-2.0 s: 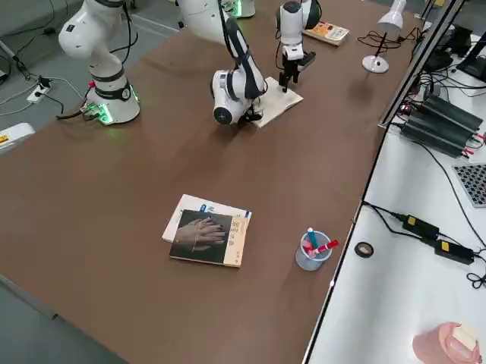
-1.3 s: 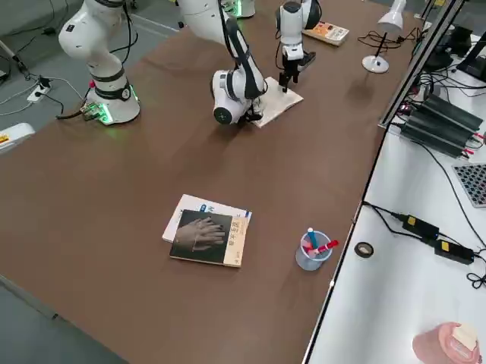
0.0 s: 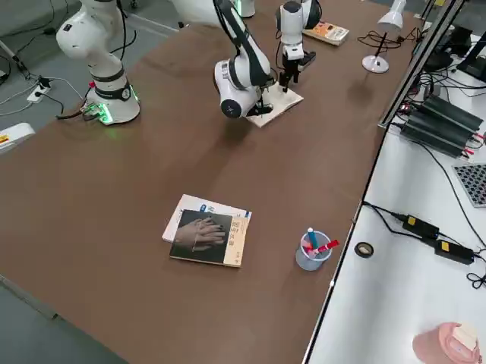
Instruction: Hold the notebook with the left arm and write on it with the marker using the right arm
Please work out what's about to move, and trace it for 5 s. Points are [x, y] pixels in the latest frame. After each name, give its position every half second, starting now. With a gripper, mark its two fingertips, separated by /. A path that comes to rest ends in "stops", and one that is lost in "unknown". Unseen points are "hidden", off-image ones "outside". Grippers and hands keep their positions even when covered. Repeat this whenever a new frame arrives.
white marker with blue label: hidden hidden [238, 113] [234, 127] [232, 142] [236, 156] [240, 168] [239, 172] [239, 176] stops
robot's left gripper: [285, 92]/[295, 83] [285, 92]/[295, 83] [287, 91]/[296, 83] [297, 85]/[306, 77] [317, 59]/[327, 51] [339, 29]/[348, 22] [353, 7]/outside outside outside outside outside
robot's right gripper: [265, 80]/[268, 79] [249, 88]/[253, 86] [238, 105]/[241, 102] [234, 125]/[236, 121] [234, 149]/[236, 146] [242, 167]/[244, 163] [244, 173]/[245, 169] [242, 177]/[244, 174] [242, 179]/[244, 173] stops

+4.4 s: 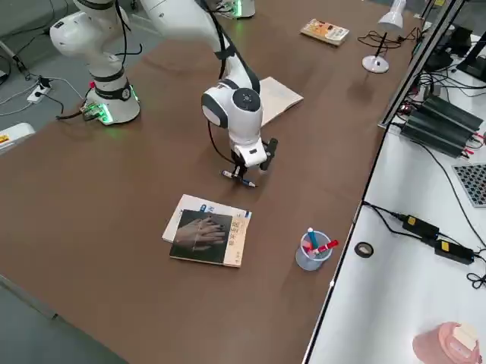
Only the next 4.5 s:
robot's right gripper: [241, 181]/[245, 171] [241, 181]/[245, 171] [251, 158]/[257, 147] [262, 117]/[272, 103] [267, 80]/[279, 65] [257, 56]/[274, 44] [246, 35]/[264, 23] [246, 40]/[264, 27] [247, 43]/[265, 31] [249, 49]/[267, 36]

